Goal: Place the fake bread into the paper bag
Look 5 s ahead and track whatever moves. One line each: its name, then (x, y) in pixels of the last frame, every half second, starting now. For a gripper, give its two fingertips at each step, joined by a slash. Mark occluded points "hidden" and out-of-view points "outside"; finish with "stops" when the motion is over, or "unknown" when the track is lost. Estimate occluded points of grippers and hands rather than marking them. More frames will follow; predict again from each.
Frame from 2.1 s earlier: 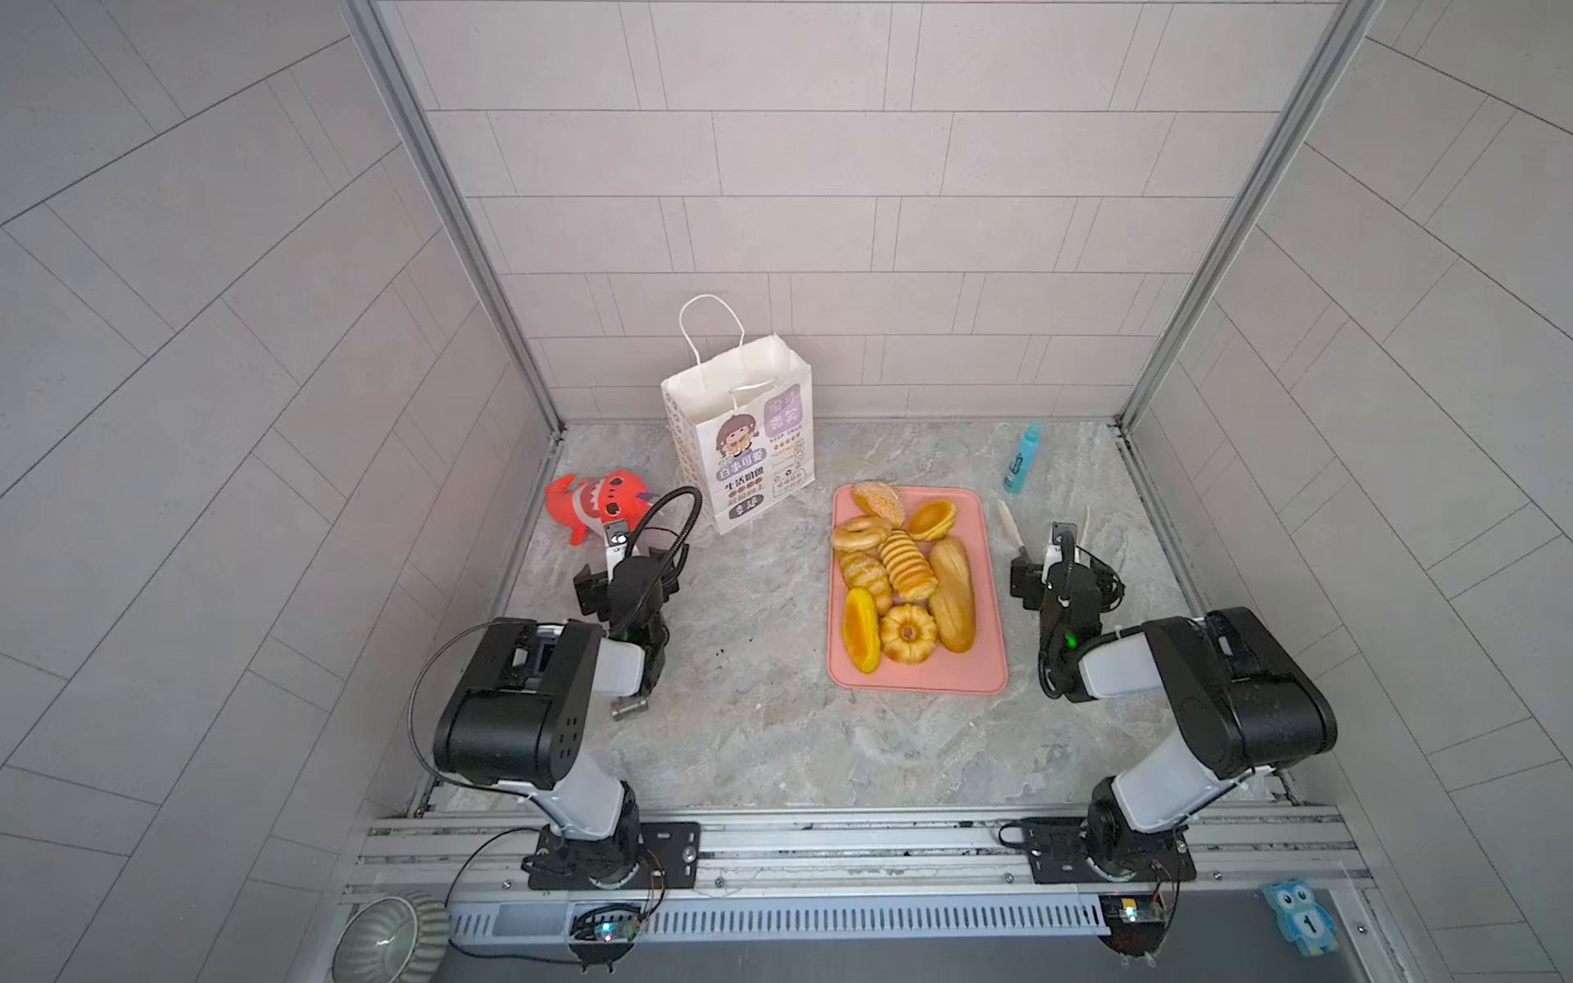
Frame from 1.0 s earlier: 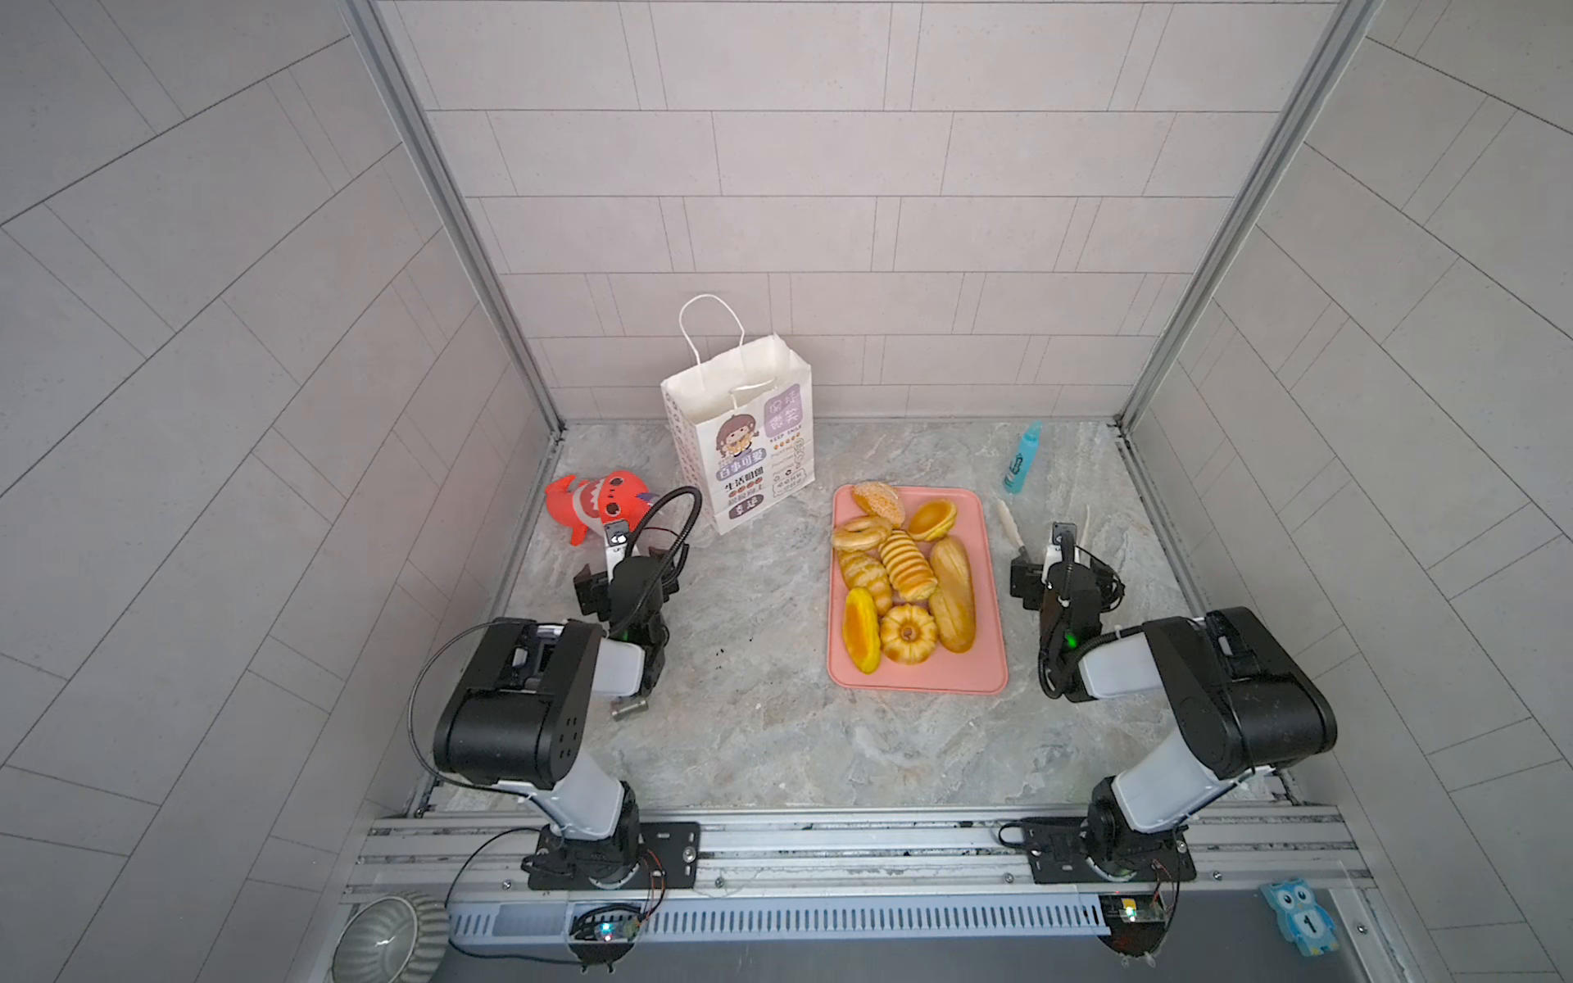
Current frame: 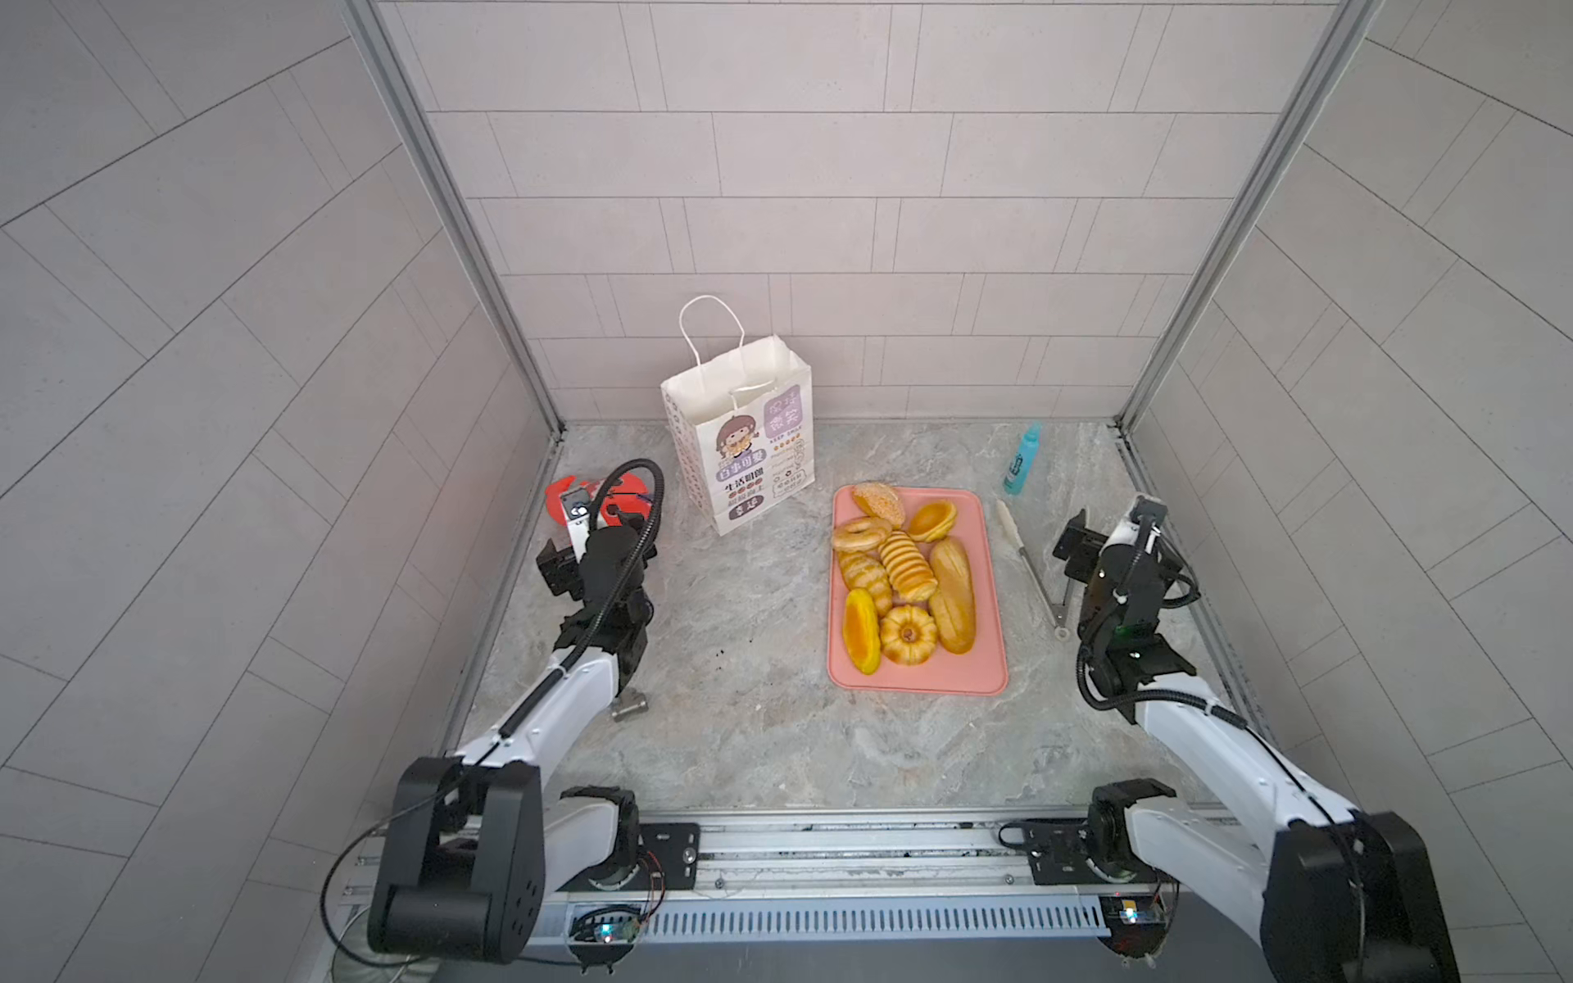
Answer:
white paper bag: (740, 435) (740, 435) (740, 435) (740, 435) (741, 435) (744, 437) (724, 470) (718, 511) (734, 560) (730, 574) (729, 578)
left gripper: (587, 543)/(629, 538) (595, 482)/(627, 499) (642, 413)/(659, 448) (677, 371)/(683, 405) (694, 378)/(696, 405) (698, 393)/(698, 405) (680, 432)/(680, 442) (661, 500)/(661, 510) (674, 557)/(674, 567) (679, 560)/(682, 576) (686, 529)/(696, 569)
right gripper: (1064, 546)/(1101, 553) (1084, 575)/(1106, 543) (1082, 568)/(1099, 532) (1027, 552)/(1050, 521) (996, 544)/(1021, 517) (1007, 553)/(1033, 525) (1033, 569)/(1055, 534) stops

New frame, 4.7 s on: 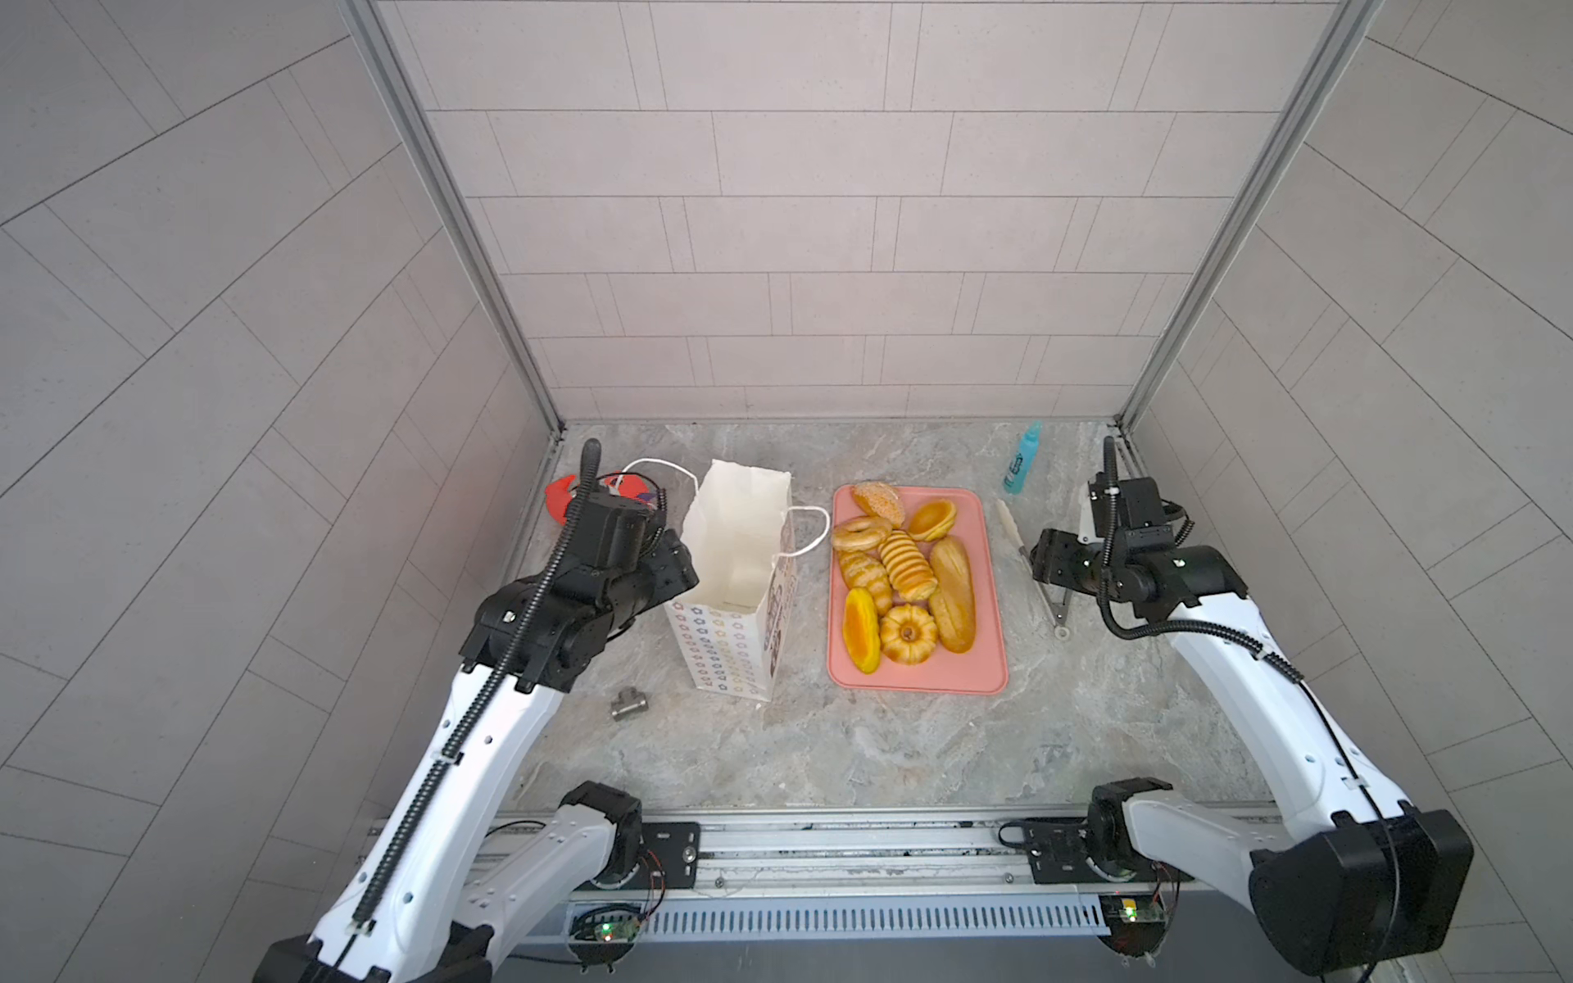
left gripper: (681, 541)/(693, 580) (691, 519)/(698, 560) (703, 511)/(708, 558) (700, 522)/(704, 569) (698, 533)/(700, 580) stops
right gripper: (1030, 573)/(1050, 536) (1032, 575)/(1054, 538) (1035, 590)/(1067, 568) (1030, 589)/(1070, 578) (1025, 587)/(1074, 587) (1035, 578)/(1076, 579) (1047, 581)/(1079, 581) (1056, 587)/(1084, 586) (1059, 590)/(1087, 588) (1045, 592)/(1074, 595) (1040, 590)/(1074, 592)

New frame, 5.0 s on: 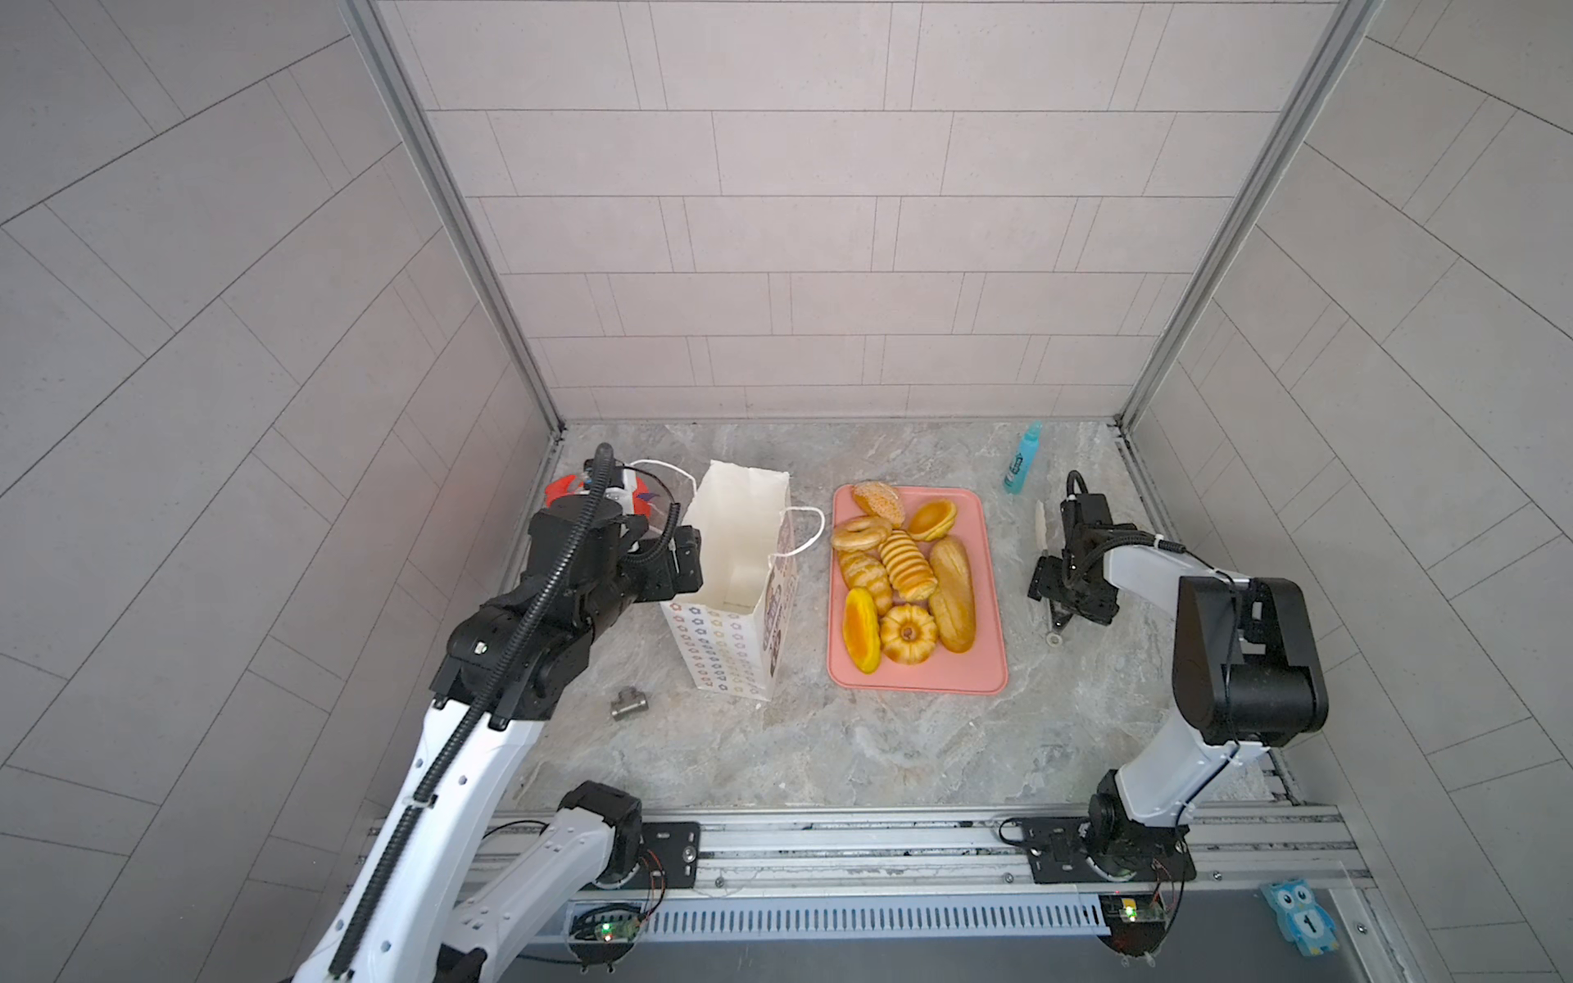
metal tongs with white tips: (1059, 565) (1057, 561) (1066, 558) (1074, 546) (1075, 519) (1066, 518) (1033, 534) (1000, 549) (989, 541) (980, 536) (971, 533)
left gripper: (693, 536)/(696, 582) (691, 536)/(696, 582) (691, 536)/(696, 582) (688, 532)/(694, 580) (680, 521)/(687, 573) (663, 493)/(672, 547) (664, 504)/(673, 556) (679, 528)/(687, 576) (677, 528)/(683, 570) (677, 538)/(681, 564) (679, 548)/(682, 560)
right gripper: (1040, 590)/(1074, 592) (1042, 586)/(1072, 588) (1052, 581)/(1081, 580) (1062, 572)/(1090, 566) (1063, 557)/(1095, 550) (1055, 557)/(1087, 545) (1025, 568)/(1056, 552) (996, 576)/(1022, 559) (987, 562)/(1011, 547) (979, 556)/(1002, 542) (970, 553)/(992, 541)

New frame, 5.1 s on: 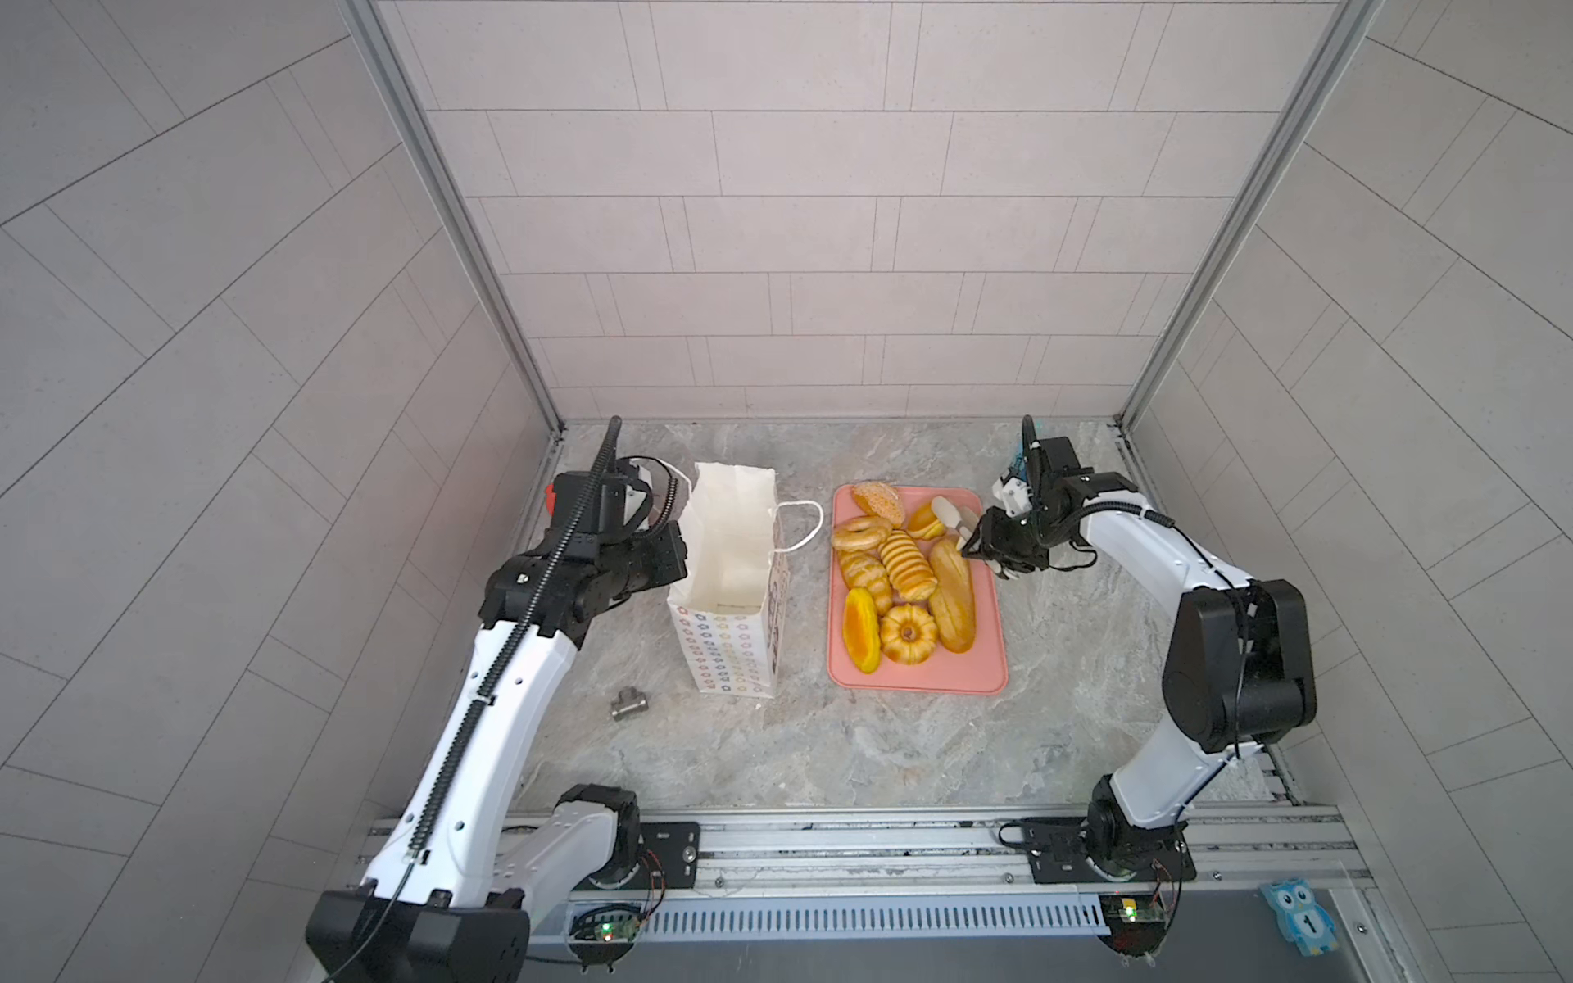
metal tongs with white tips: (971, 533) (971, 532) (981, 523) (1003, 501) (1024, 470) (1022, 445) (981, 440) (935, 445) (885, 468) (842, 498) (818, 523)
yellow tart-shaped fake bread: (929, 519) (931, 517) (942, 507) (962, 473) (978, 429) (965, 400) (915, 394) (861, 401) (807, 431) (763, 469) (744, 505)
right gripper: (968, 553)/(991, 541) (970, 551)/(991, 539) (980, 545)/(1001, 532) (1000, 526)/(1022, 514) (1019, 498)/(1043, 486) (1013, 479)/(1037, 467) (977, 479)/(1003, 465) (939, 488)/(966, 472) (897, 510)/(923, 492) (858, 531)/(881, 512) (836, 552)/(856, 532)

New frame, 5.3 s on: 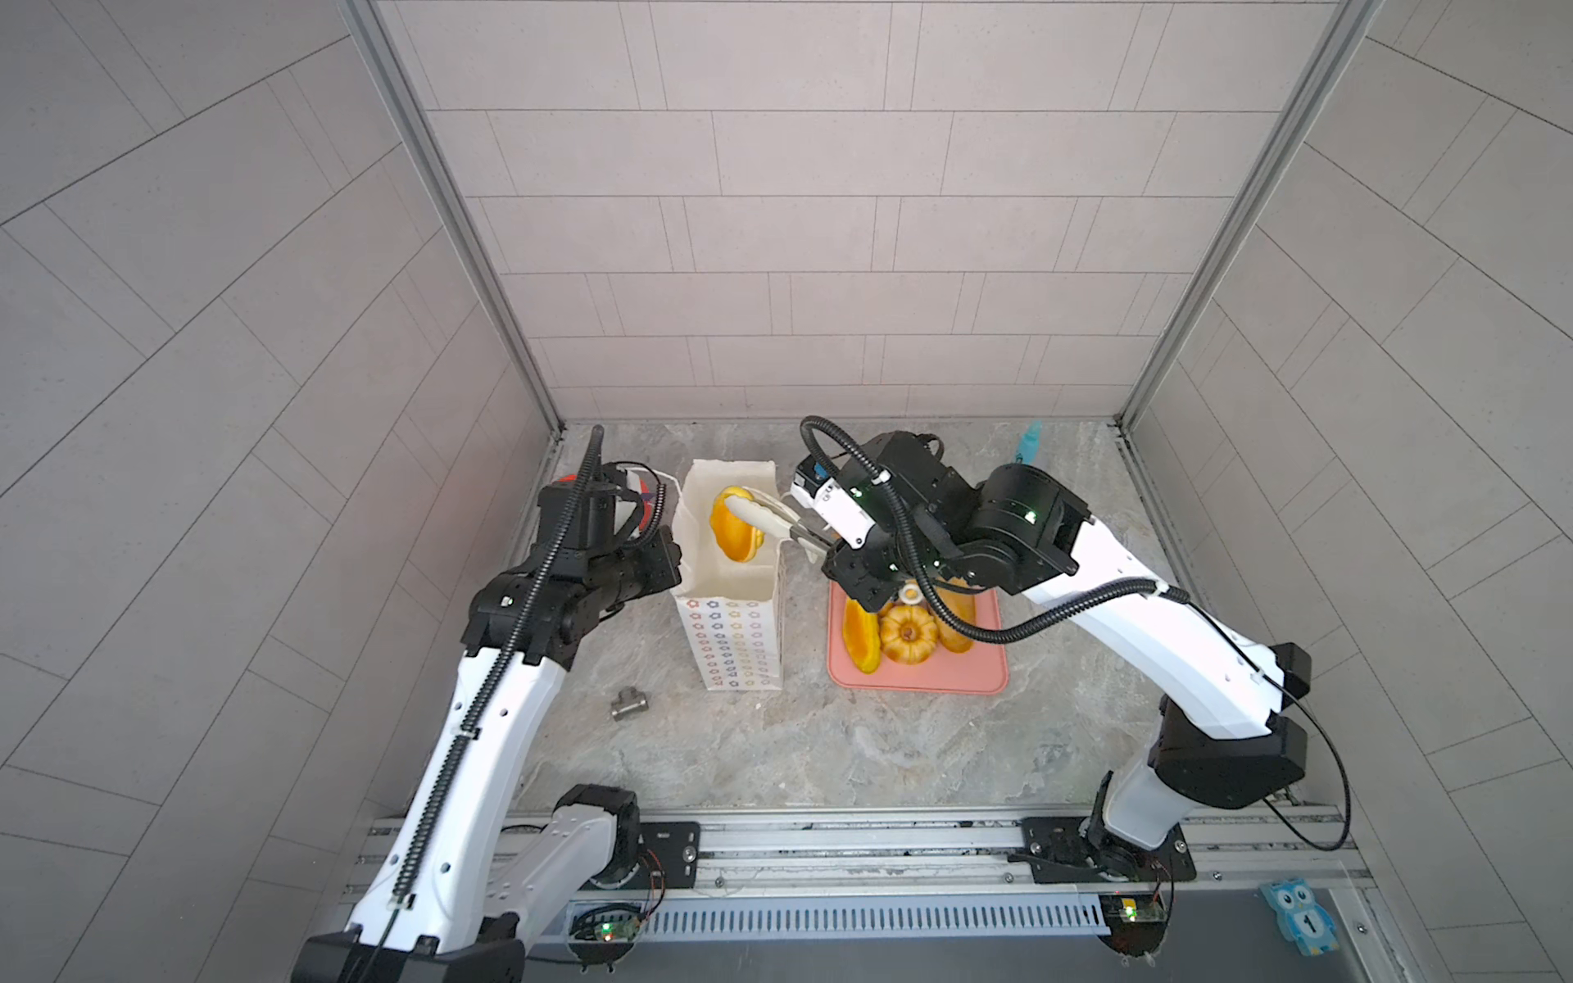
metal tongs with white tips: (809, 536) (809, 538) (806, 541) (804, 541) (818, 530) (863, 498) (925, 455) (969, 474) (985, 523) (989, 554) (998, 580)
yellow tart-shaped fake bread: (737, 523) (740, 528) (740, 533) (735, 605) hidden hidden hidden hidden hidden hidden hidden
right gripper: (826, 563)/(845, 543) (823, 565)/(843, 546) (821, 570)/(845, 543) (819, 573)/(846, 541) (833, 565)/(860, 535) (874, 538)/(905, 513) (930, 501)/(967, 484) (967, 513)/(1002, 498) (984, 555)/(1014, 540) (987, 586)/(1016, 569) (993, 612)/(1023, 595)

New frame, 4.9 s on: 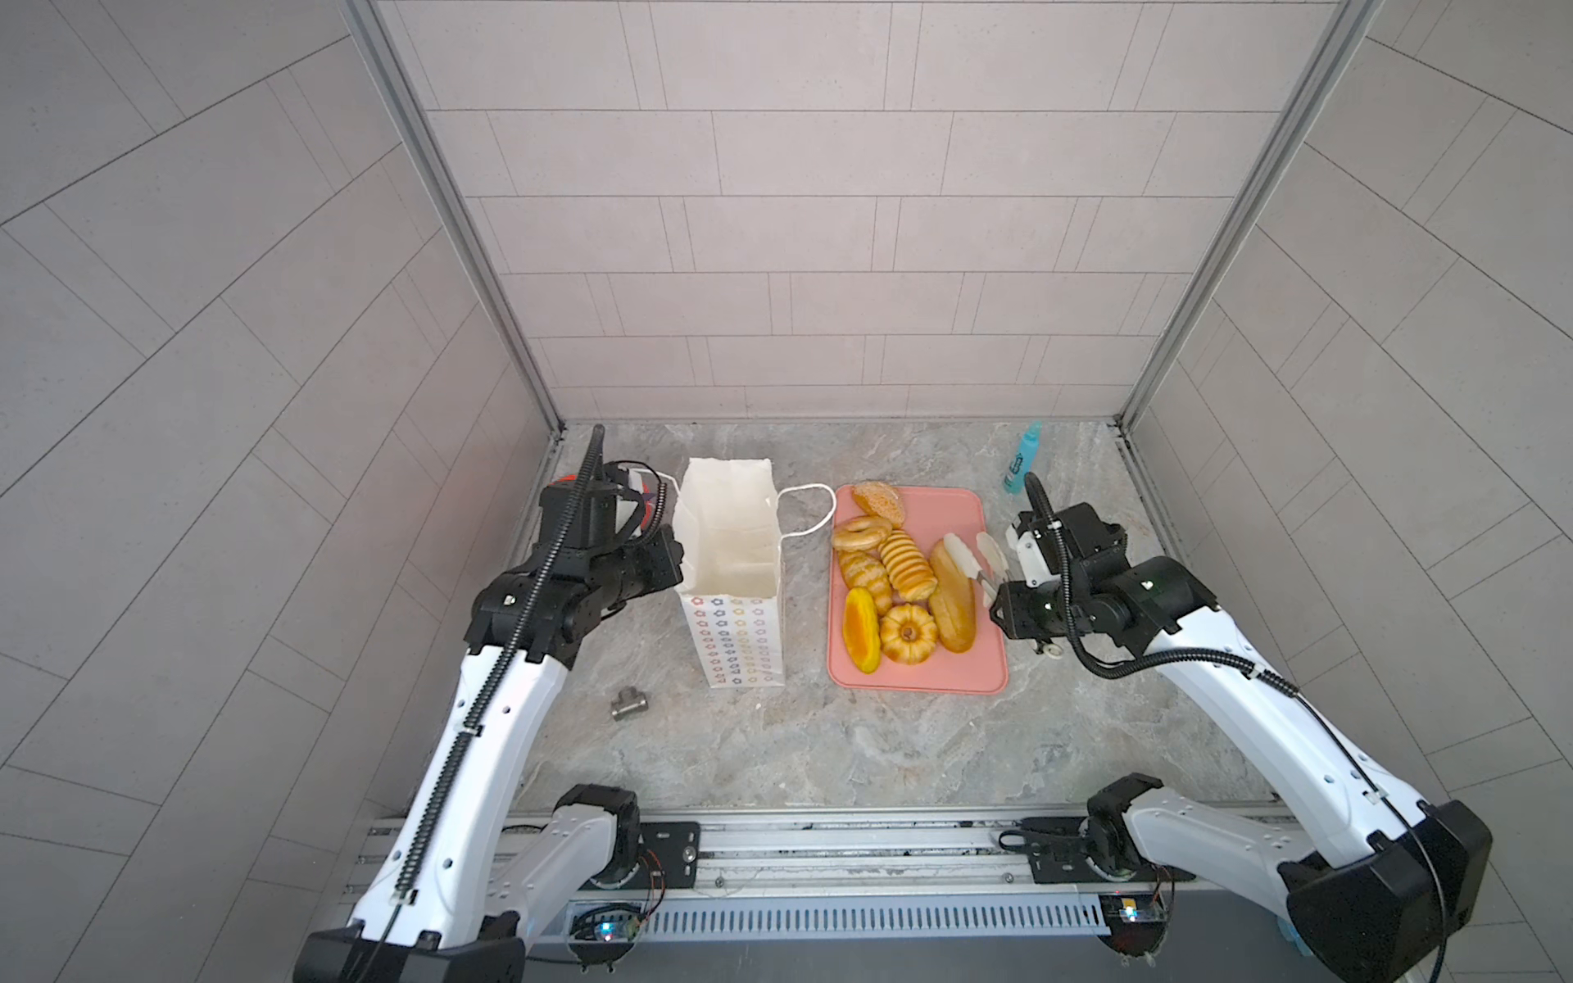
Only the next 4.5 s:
metal tongs with white tips: (998, 578) (1000, 600) (995, 618) (991, 630) (987, 633) (991, 632) (1002, 626) (1009, 607) (1009, 578) (1006, 558)
long fake baguette: (951, 592) (951, 592) (951, 592) (951, 592) (951, 592) (956, 591) (967, 582) (973, 558) (970, 525) (967, 504)
right gripper: (993, 609)/(1022, 592) (995, 632)/(1025, 614) (993, 647)/(1020, 630) (989, 658)/(1016, 642) (985, 660)/(1011, 645) (988, 658)/(1012, 644) (999, 652)/(1021, 640) (1005, 636)/(1029, 624) (1005, 609)/(1030, 597) (1004, 591)/(1028, 579)

